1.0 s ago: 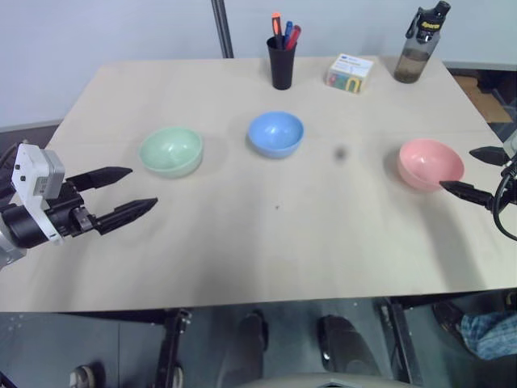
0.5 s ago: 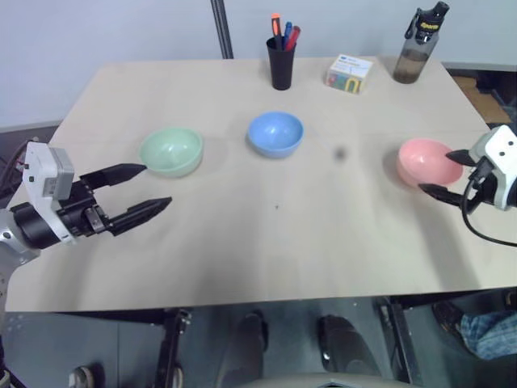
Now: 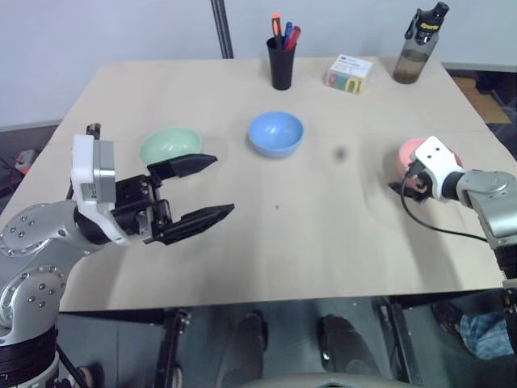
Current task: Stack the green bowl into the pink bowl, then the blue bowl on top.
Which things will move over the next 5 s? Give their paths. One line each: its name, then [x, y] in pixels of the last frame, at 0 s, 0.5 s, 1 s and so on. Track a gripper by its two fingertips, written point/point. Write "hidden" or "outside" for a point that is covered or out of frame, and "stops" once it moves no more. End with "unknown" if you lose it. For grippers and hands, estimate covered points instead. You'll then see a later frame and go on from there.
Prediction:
pink bowl: [430, 164] [380, 165] [337, 175] [325, 185] stops
green bowl: [171, 151] [171, 151] [171, 151] [171, 151] [171, 151] [185, 140] [281, 144] [321, 161] [326, 185] stops
blue bowl: [275, 134] [275, 134] [275, 134] [275, 134] [275, 134] [275, 134] [275, 134] [275, 134] [275, 133] [274, 128] [273, 124]
left gripper: [217, 159]/[234, 206] [217, 168]/[235, 211] [199, 172]/[223, 209] [149, 154]/[188, 181] [162, 157]/[184, 176] [189, 155]/[199, 167] [279, 169]/[285, 179] [314, 181]/[314, 193] [317, 145]/[313, 173] [299, 142]/[298, 162] [281, 140]/[283, 150]
right gripper: [410, 166]/[388, 185] [366, 177]/[352, 190] [325, 186]/[316, 200] [304, 156]/[290, 195] [298, 145]/[280, 188] [315, 149]/[296, 189] [382, 179]/[355, 212] [412, 182]/[378, 217] [407, 171]/[373, 209] [398, 167]/[364, 204] [388, 164]/[355, 200]

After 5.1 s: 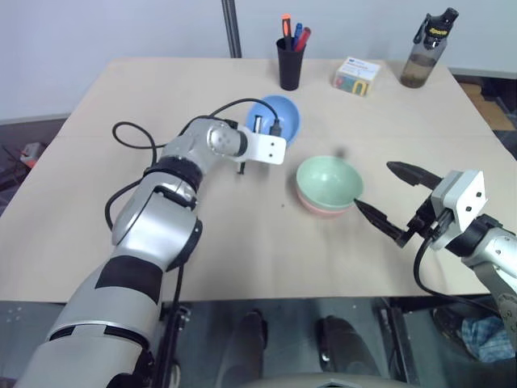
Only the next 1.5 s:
blue bowl: [272, 123] [325, 145] [334, 180] [329, 176]
left gripper: [278, 139]/[280, 148] [310, 153]/[303, 170] [294, 164]/[288, 198] [253, 169]/[266, 204]
right gripper: [386, 163]/[353, 199] [400, 178]/[366, 212] [412, 187]/[379, 219] [414, 188]/[386, 219]

